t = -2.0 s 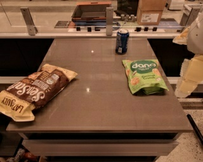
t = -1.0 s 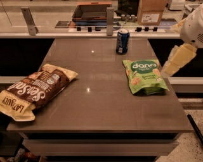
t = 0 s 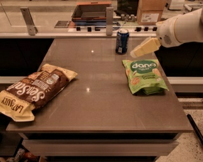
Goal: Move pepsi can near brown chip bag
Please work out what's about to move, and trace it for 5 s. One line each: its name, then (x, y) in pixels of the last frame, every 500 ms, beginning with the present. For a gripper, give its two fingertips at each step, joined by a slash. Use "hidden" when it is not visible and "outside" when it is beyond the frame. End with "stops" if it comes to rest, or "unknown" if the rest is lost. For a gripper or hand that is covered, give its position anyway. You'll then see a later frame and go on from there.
robot gripper: (132, 55)/(156, 24) (128, 47)/(155, 19) (126, 44)/(154, 18) (120, 43)/(147, 20) (117, 43)/(142, 24) (114, 42)/(139, 26) (110, 42)/(135, 28) (112, 41)/(132, 29) (113, 39)/(128, 30) (113, 38)/(126, 31) (112, 38)/(125, 31)

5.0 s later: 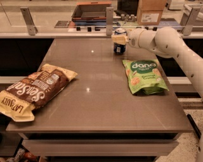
blue pepsi can: (120, 41) (120, 40) (118, 40) (107, 48) (95, 55) (86, 64) (80, 71) (77, 75) (76, 77) (75, 78) (74, 78)
robot gripper: (112, 38)/(125, 31) (111, 37)/(124, 29) (108, 38)/(121, 28) (96, 45)/(109, 34) (84, 53)/(98, 40) (73, 61)/(89, 48) (66, 69)/(82, 55) (64, 75)/(80, 60) (62, 77)/(78, 62) (60, 79)/(78, 62) (57, 82)/(78, 60)

